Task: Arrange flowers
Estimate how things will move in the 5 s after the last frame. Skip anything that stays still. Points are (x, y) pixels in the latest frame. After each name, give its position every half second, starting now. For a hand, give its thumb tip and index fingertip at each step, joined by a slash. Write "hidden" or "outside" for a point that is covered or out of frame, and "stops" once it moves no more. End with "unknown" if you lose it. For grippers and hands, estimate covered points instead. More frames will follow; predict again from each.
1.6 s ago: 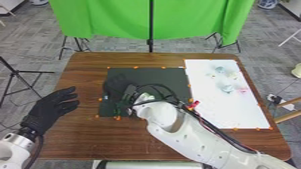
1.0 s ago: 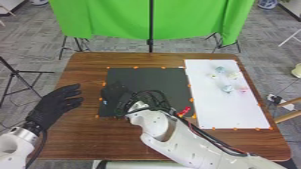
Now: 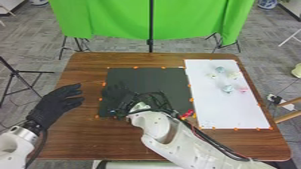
pale blue rose head: (228, 88) (228, 88) (228, 88) (228, 88) hidden hidden (115, 67) hidden hidden hidden hidden
left hand: (84, 99)/(82, 92) (80, 101)/(78, 94) (76, 104)/(74, 97) (75, 105)/(73, 98) (74, 104)/(72, 96) (79, 100)/(77, 93) (85, 96)/(83, 90) (87, 95)/(86, 89) (88, 95)/(87, 88) (87, 96)/(86, 89) (86, 97)/(84, 90)
right hand: (110, 108)/(102, 95) (163, 97)/(160, 84) (217, 86)/(217, 73) (225, 94)/(225, 82) (220, 91)/(219, 84) (166, 79)/(163, 73) (113, 69)/(109, 62) (114, 76)/(108, 69) (113, 79)/(107, 71) (111, 75)/(105, 64) (108, 72)/(103, 57)

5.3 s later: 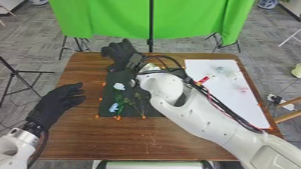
pink flower head: (242, 90) (242, 90) (242, 90) (242, 90) (237, 92) (200, 85) (164, 90) (134, 94) (131, 95) stops
left hand: (85, 97)/(84, 91) (83, 101)/(82, 95) (82, 104)/(81, 97) (82, 104)/(80, 98) (81, 104)/(80, 97) (79, 102)/(77, 96) (80, 102)/(79, 96) (82, 102)/(81, 96) stops
right hand: (107, 69)/(102, 54) (195, 72)/(198, 53) (247, 84)/(253, 67) (241, 97)/(244, 83) (235, 96)/(237, 87) (201, 88)/(203, 83) (168, 92)/(167, 86) (139, 96)/(136, 89) (136, 96)/(133, 86) (145, 93)/(145, 78) (180, 82)/(183, 67)

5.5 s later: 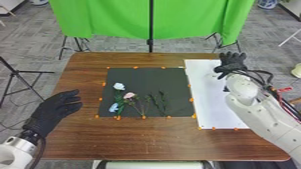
small cream flower head: (213, 76) (213, 76) (213, 76) (213, 76) (212, 76) (201, 77) (176, 78) (154, 87) (141, 95) (141, 96) (141, 98)
right hand: (214, 71)/(221, 55) (212, 72)/(217, 60) (211, 77)/(214, 66) (211, 79)/(214, 70) (210, 79)/(213, 70) (200, 79)/(202, 71) (178, 81)/(177, 72) (156, 88)/(153, 79) (143, 95)/(139, 86) stops

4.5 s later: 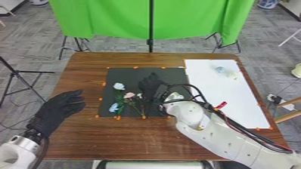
white carnation head: (232, 75) (232, 75) (232, 75) (230, 75) (228, 76) (226, 76) (196, 78) (166, 81) (160, 82) (158, 87) (159, 89)
right hand: (143, 96)/(139, 85) (143, 95)/(139, 84) (157, 75)/(155, 63) (180, 76)/(180, 66) (203, 77)/(205, 69) (226, 78)/(230, 72) (198, 81)/(199, 74) (170, 84)/(168, 77) (164, 86)/(161, 77) (162, 89)/(158, 79) (168, 79)/(167, 68)

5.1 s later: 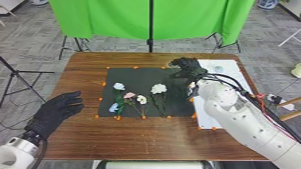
teal flower head: (219, 69) (219, 69) (219, 69) hidden hidden (178, 96) (175, 100) (172, 105) (174, 106) stops
left hand: (84, 106)/(82, 100) (84, 106)/(82, 100) (84, 106)/(83, 100) (84, 106)/(83, 100) (84, 106)/(83, 100) (84, 105)/(83, 99) (85, 105)/(83, 99) (85, 106)/(84, 100) (84, 105)/(82, 98) (77, 100)/(76, 93) (83, 98)/(81, 89)
right hand: (170, 76)/(169, 65) (218, 72)/(222, 55) (216, 75)/(219, 64) (213, 77)/(217, 69) (194, 84)/(197, 77) (178, 99)/(177, 91) (174, 103)/(174, 93) (169, 108)/(170, 98) (186, 78)/(186, 64) (215, 66)/(221, 52) (213, 77)/(219, 66)

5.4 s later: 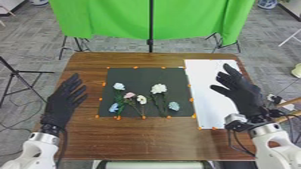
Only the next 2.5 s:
left hand: (87, 95)/(86, 87) (90, 97)/(89, 89) (90, 99)/(89, 91) stops
right hand: (211, 87)/(217, 78) (206, 89)/(211, 80) (205, 89)/(211, 81) (203, 88)/(208, 80) (203, 88)/(208, 79) (205, 90)/(210, 82)

